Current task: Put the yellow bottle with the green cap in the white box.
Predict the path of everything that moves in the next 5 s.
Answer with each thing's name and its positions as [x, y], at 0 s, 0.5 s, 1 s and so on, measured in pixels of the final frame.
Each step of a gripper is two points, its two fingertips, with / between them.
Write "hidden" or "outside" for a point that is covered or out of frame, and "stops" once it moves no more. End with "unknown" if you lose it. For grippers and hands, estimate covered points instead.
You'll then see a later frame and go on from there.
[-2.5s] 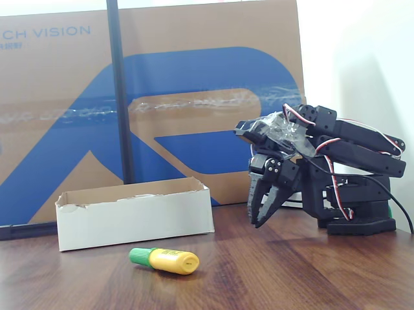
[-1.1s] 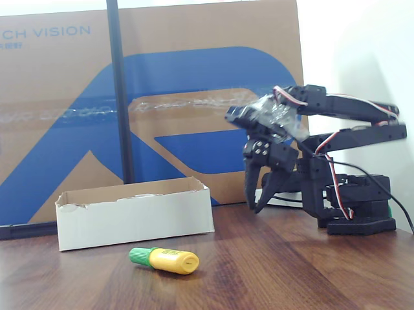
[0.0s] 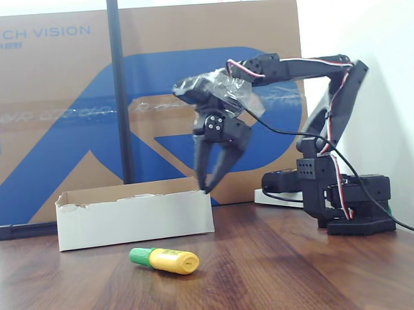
yellow bottle with green cap: [166, 260] [166, 260] [166, 260] [166, 260] [167, 260] [172, 259] [178, 258] [185, 257] [198, 253] [211, 249] [200, 202]
black robot gripper: [202, 189]/[206, 193] [178, 203]/[198, 213] [153, 217]/[189, 232] [147, 224]/[187, 236] [147, 229]/[188, 236] [154, 237]/[195, 240] [161, 244]/[201, 243] [169, 251]/[208, 245] [181, 254]/[212, 245] [194, 256]/[216, 245] [183, 209]/[205, 202]

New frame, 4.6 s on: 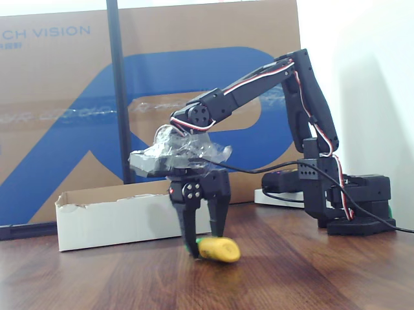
yellow bottle with green cap: [214, 249] [196, 190] [176, 170] [154, 161] [148, 168] [151, 185] hidden hidden hidden hidden hidden
black robot gripper: [196, 257]/[217, 245] [179, 197]/[203, 191] [163, 175]/[185, 175] [148, 163]/[166, 167] [145, 167]/[160, 173] [149, 183]/[164, 188] [164, 174]/[172, 177] [184, 186]/[188, 189] [207, 211]/[211, 214] [224, 224]/[228, 227] [233, 224]/[237, 227]

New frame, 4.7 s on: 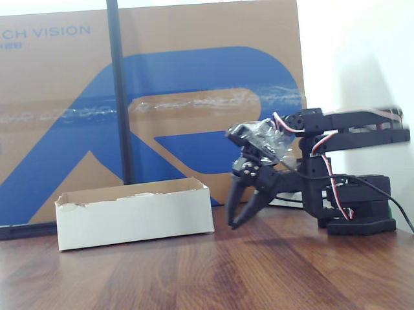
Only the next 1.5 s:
black robot gripper: [230, 225]/[233, 229] [236, 223]/[239, 226] [242, 220]/[246, 224] [248, 218]/[252, 222]

